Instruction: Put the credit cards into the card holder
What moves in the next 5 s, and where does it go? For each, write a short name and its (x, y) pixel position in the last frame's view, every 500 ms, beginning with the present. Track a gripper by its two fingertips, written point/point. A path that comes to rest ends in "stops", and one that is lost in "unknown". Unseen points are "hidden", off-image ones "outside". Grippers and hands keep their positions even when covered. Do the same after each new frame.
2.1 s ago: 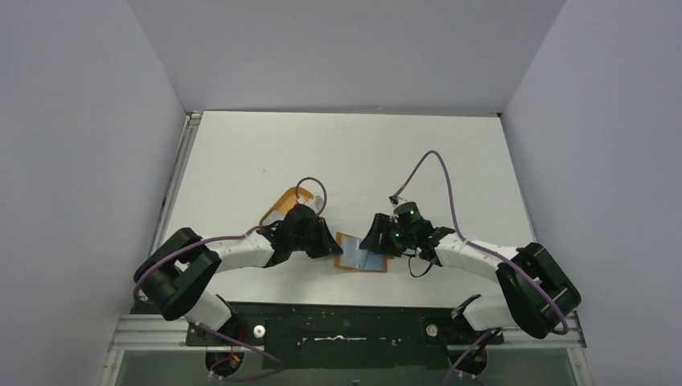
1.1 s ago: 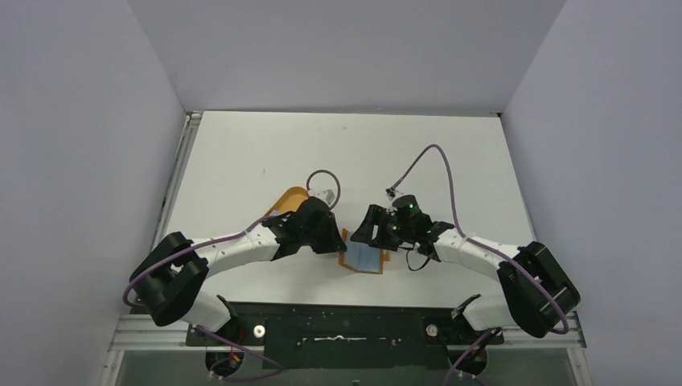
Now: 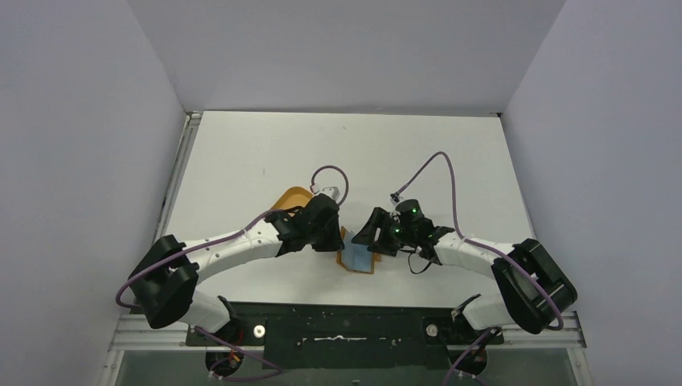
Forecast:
orange card holder with blue sleeves: (358, 253) (356, 252) (358, 252) (362, 253) (365, 253) (363, 252) (362, 252) (361, 252) (361, 252) (358, 249) (342, 253)
robot's left gripper: (344, 246)/(344, 246) (343, 246)/(343, 246) (345, 247)/(345, 247) (344, 248)/(344, 248) (336, 249)/(351, 246) (331, 245)/(350, 242) (335, 251)/(350, 249) (331, 254)/(349, 253) (336, 255)/(351, 254) (343, 254)/(343, 254) (327, 259)/(327, 259)
robot's right gripper: (353, 241)/(366, 247) (356, 238)/(364, 241) (357, 244)/(363, 247) (355, 243)/(363, 247) (351, 243)/(360, 246) (345, 244)/(359, 248) (341, 239)/(355, 245) (340, 238)/(355, 245) (341, 238)/(355, 244) (342, 237)/(357, 244) (344, 210)/(363, 215)

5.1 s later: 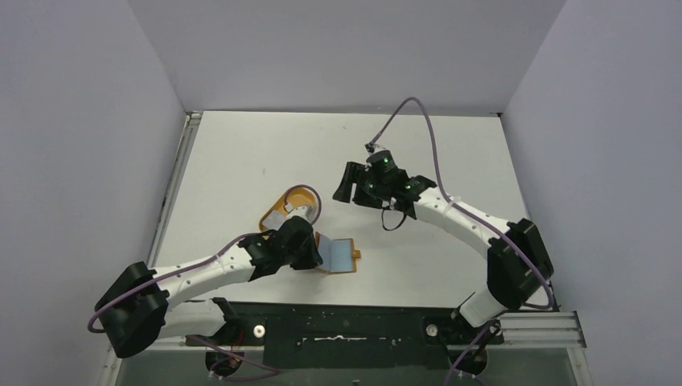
orange card holder with blue sleeves: (337, 255) (322, 260) (313, 261) (318, 260) (327, 257) (330, 255) (332, 254) (341, 250) (344, 245) stops
orange oval tray: (287, 210) (287, 211) (288, 212) (321, 209) (347, 211) (347, 211) (352, 211) (377, 208) (384, 207) stops
silver credit card: (275, 220) (275, 221) (277, 222) (309, 214) (332, 212) (332, 212) (337, 211) (363, 206) (369, 205) hidden hidden
robot's left gripper: (322, 261)/(322, 261) (307, 268)/(307, 268) (299, 270)/(299, 270) (301, 270)/(301, 270) (312, 265)/(312, 265) (315, 264)/(315, 264) (315, 264)/(315, 264) (324, 257)/(324, 257) (329, 250)/(329, 250) stops
robot's right gripper: (335, 198)/(353, 201) (308, 201)/(326, 201) (308, 200)/(320, 199) (338, 202)/(343, 202) (375, 214)/(388, 216) (373, 193)/(387, 195) (375, 204)/(380, 204) (410, 206)/(413, 207) (407, 198)/(424, 204) (342, 223)/(355, 221) (345, 240)/(352, 240)

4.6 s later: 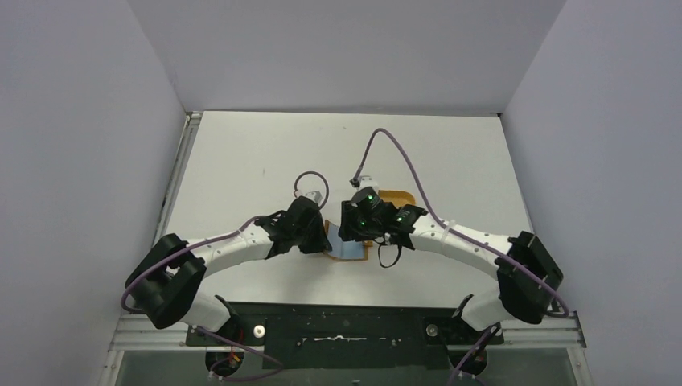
orange card holder with blue sleeves: (347, 242) (349, 244) (352, 244) (352, 243) (348, 243) (347, 244) (349, 244) (353, 242) (357, 242) stops
robot's left gripper: (332, 248)/(332, 248) (331, 251)/(332, 251) (322, 248)/(333, 246) (320, 245)/(335, 243) (322, 250)/(334, 248) (327, 250)/(327, 250) (327, 250)/(327, 250) (325, 249)/(334, 247) (315, 252)/(328, 250) (322, 237)/(332, 235) (349, 241)/(349, 241)
robot's right gripper: (341, 233)/(351, 232) (347, 243)/(354, 242) (350, 244)/(357, 244) (341, 243)/(358, 242) (342, 242)/(358, 241) (344, 243)/(359, 242) (366, 245)/(376, 245) (374, 244)/(385, 243) stops

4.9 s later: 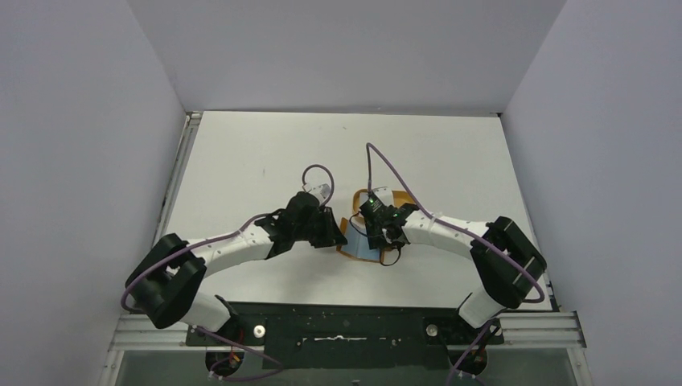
silver credit card: (369, 205) (369, 205) (369, 205) (369, 205) (369, 205) (371, 205) (372, 205) (372, 205) (375, 205) (378, 205) (384, 204)
robot's right gripper: (376, 244)/(387, 241) (376, 244)/(387, 242) (375, 238)/(389, 236) (381, 202)/(397, 207) (371, 204)/(385, 210) (374, 204)/(383, 208) (375, 203)/(386, 208) (374, 205)/(381, 208) (379, 205)/(383, 207) (384, 205)/(385, 205) (389, 203)/(389, 203)

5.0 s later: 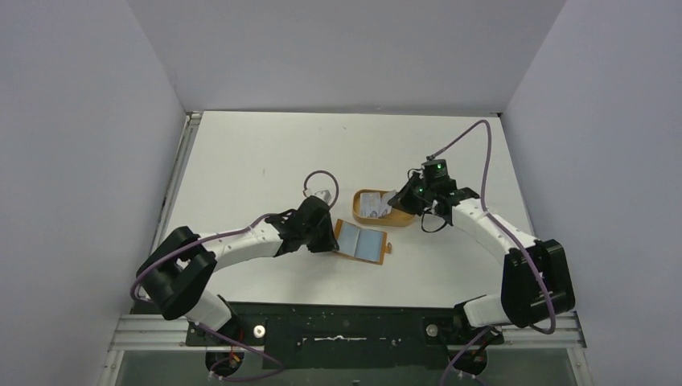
silver credit card: (385, 204) (379, 205) (373, 206) (367, 241) (367, 241) (364, 243) (363, 245) (363, 246) stops
robot's left gripper: (339, 247)/(339, 247) (336, 242)/(337, 242) (319, 235)/(337, 233) (325, 241)/(341, 239) (335, 239)/(343, 238) (337, 245)/(337, 245) (337, 248)/(337, 248) (336, 250)/(336, 250) stops
robot's right gripper: (389, 203)/(389, 203) (393, 198)/(393, 198) (386, 198)/(386, 198) (368, 240)/(368, 240) (369, 239)/(369, 239) (366, 242)/(366, 242) (362, 242)/(362, 242) (365, 245)/(365, 245) (363, 248)/(363, 248) stops

